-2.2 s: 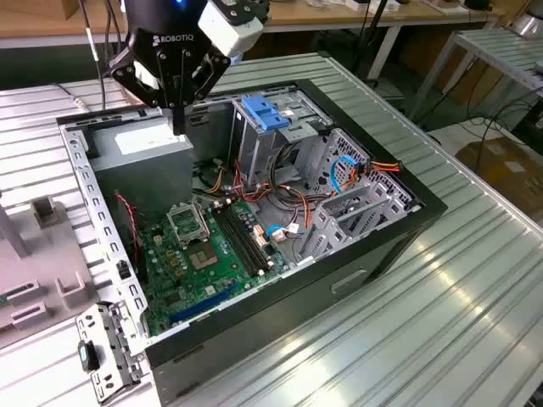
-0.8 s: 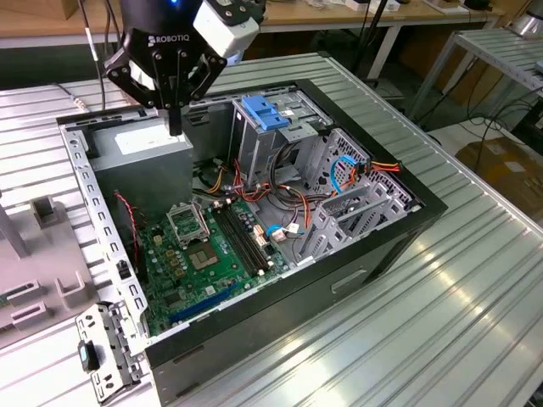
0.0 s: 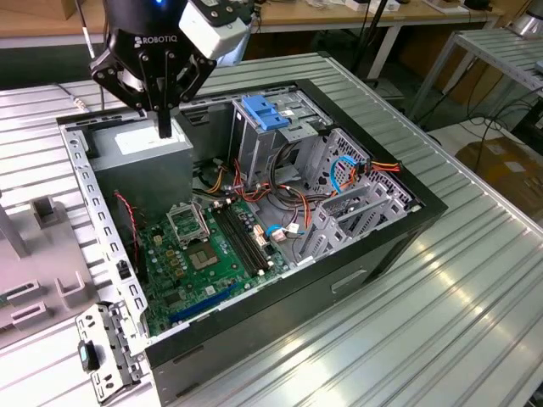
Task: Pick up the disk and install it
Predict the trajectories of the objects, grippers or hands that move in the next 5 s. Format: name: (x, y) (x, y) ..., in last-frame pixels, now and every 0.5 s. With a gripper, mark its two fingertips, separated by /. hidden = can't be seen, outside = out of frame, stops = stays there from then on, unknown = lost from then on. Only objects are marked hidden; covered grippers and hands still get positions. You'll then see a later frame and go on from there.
gripper: (177, 142)/(177, 142) (173, 143)/(173, 144) (170, 144)/(169, 145) (167, 145)/(167, 145) (165, 146)/(165, 146) (163, 146)/(162, 147) (160, 147)/(160, 147) (158, 148)/(158, 148) (156, 148)/(156, 148) (154, 149)/(154, 149) (152, 150)/(151, 150)

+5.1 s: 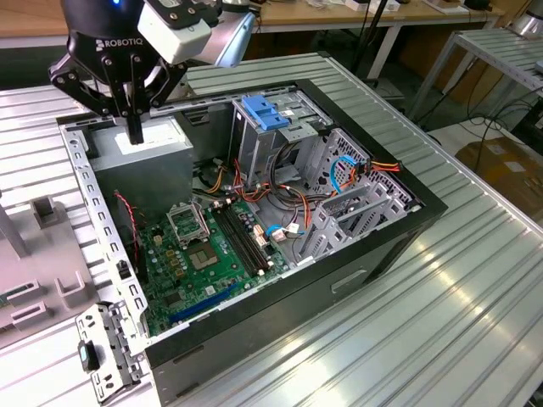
gripper: (151, 150)/(150, 150) (147, 151)/(147, 151) (143, 152)/(143, 152) (138, 153)/(138, 154) (135, 154)/(134, 155) (131, 156)/(130, 156) (128, 156)/(127, 156) (122, 158)/(122, 158) (116, 160)/(116, 160) (112, 161)/(111, 161) (108, 162)/(107, 162)

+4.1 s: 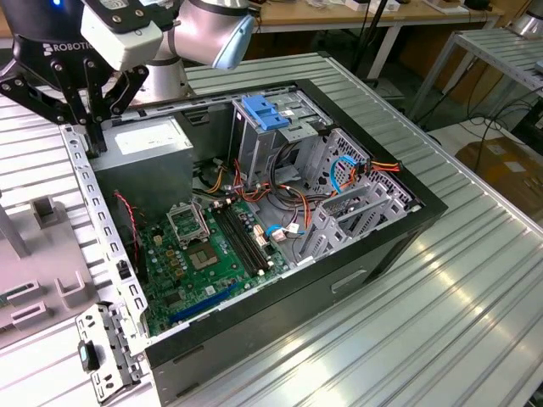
gripper: (115, 160)/(115, 160) (111, 161)/(110, 161) (107, 162)/(107, 162) (104, 163)/(103, 163) (100, 164)/(100, 165) (96, 165)/(96, 166) (93, 167)/(92, 167) (89, 168)/(88, 168) (84, 169)/(84, 169) (78, 171)/(78, 171) (72, 172)/(72, 172)

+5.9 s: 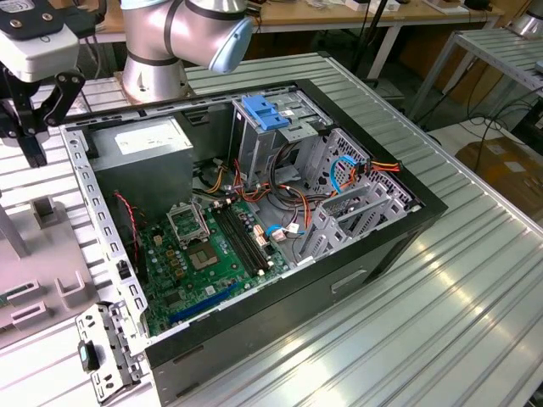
gripper: (61, 176)/(60, 176) (56, 177)/(55, 177) (48, 179)/(47, 180) (43, 181)/(43, 181) (38, 182)/(37, 183) (32, 184)/(32, 184) (26, 186)/(25, 186) (19, 188)/(19, 188) (11, 190)/(11, 191) (4, 193)/(3, 193) outside

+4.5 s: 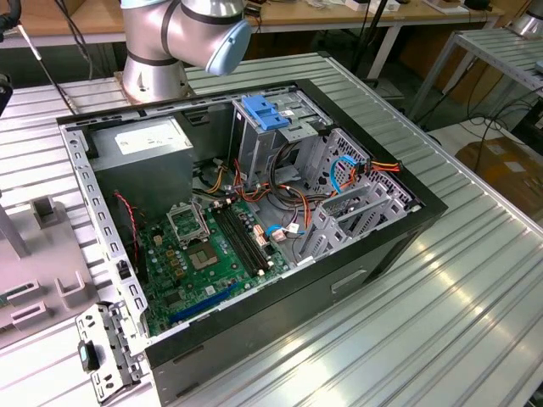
gripper: (4, 193)/(3, 193) outside outside outside outside outside outside outside outside outside outside

